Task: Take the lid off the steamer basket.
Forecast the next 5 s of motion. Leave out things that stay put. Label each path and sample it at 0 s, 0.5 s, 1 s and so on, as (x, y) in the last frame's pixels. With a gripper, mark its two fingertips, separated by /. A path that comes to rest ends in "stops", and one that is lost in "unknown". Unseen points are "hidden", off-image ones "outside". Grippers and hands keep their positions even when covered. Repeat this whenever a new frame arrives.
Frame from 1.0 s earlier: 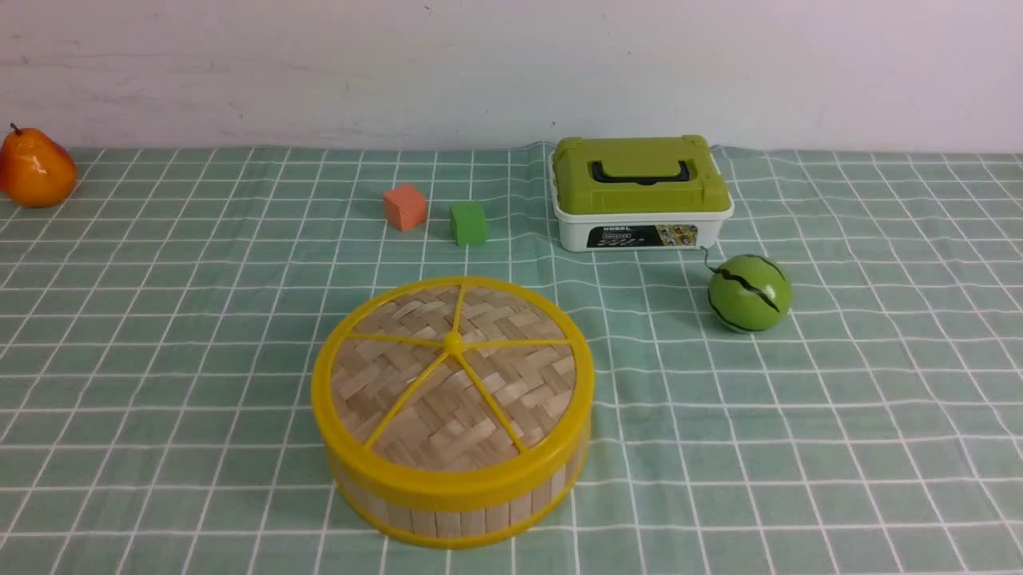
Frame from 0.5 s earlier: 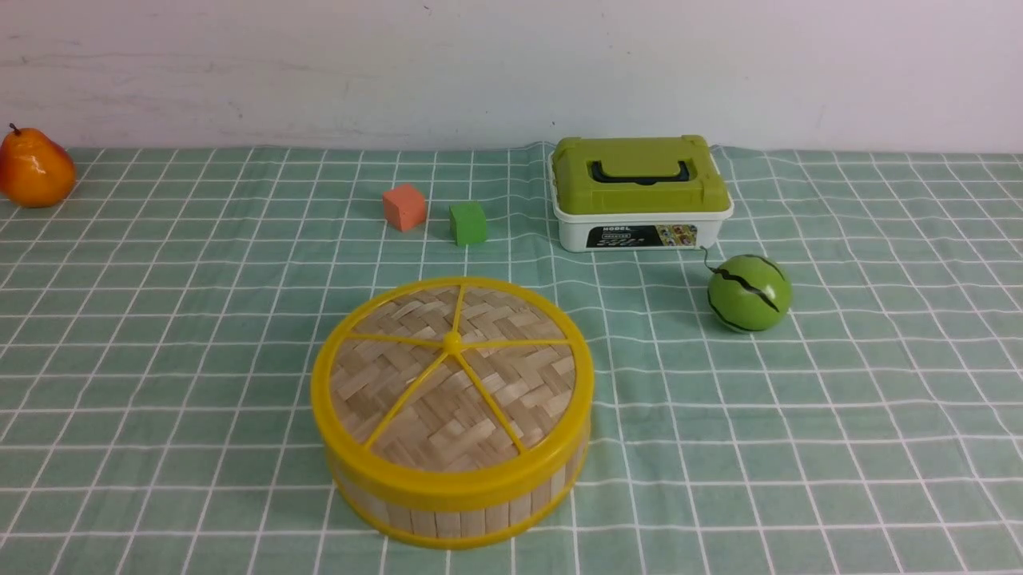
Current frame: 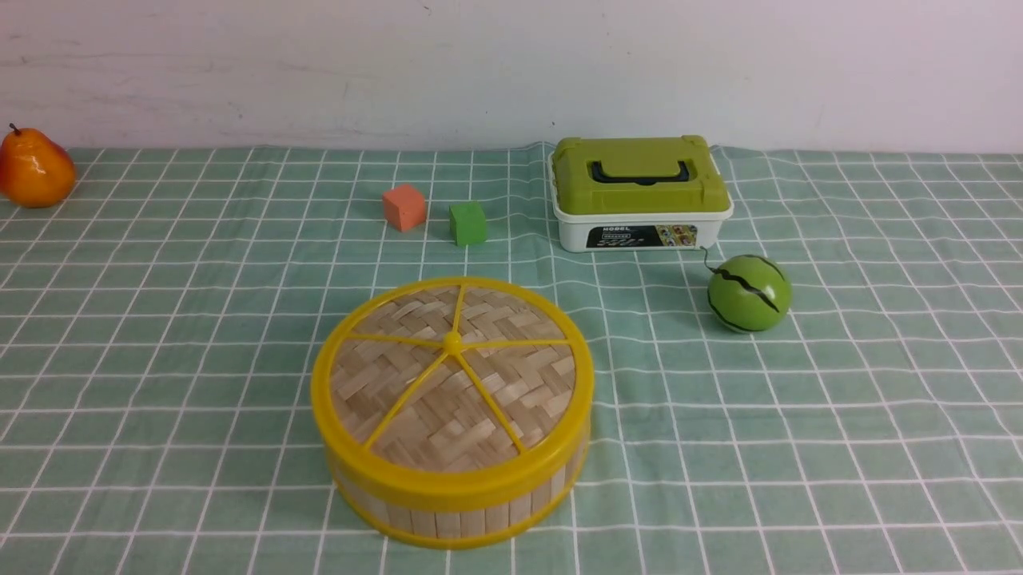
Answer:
yellow-rimmed woven steamer lid: (452, 387) (452, 387) (452, 387) (452, 387) (452, 387) (452, 387) (452, 387) (452, 387) (452, 387) (488, 374) (664, 313)
robot's right gripper: outside outside outside outside outside outside (722, 257)/(726, 253) (486, 272)/(506, 255) (435, 344)/(468, 317) (442, 348)/(452, 340) (474, 181)/(485, 173)

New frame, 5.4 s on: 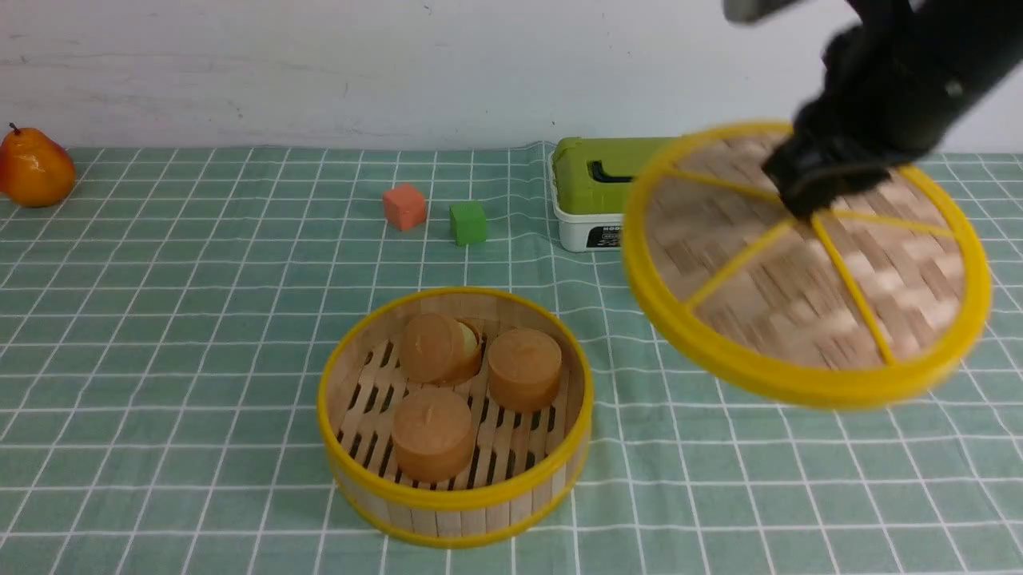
yellow-rimmed woven steamer lid: (806, 264) (771, 377) (750, 446) stops
robot's right gripper: (789, 203)/(802, 196) (765, 386)/(776, 381) (738, 371)/(783, 354) (936, 271)/(956, 263) outside outside outside outside stops

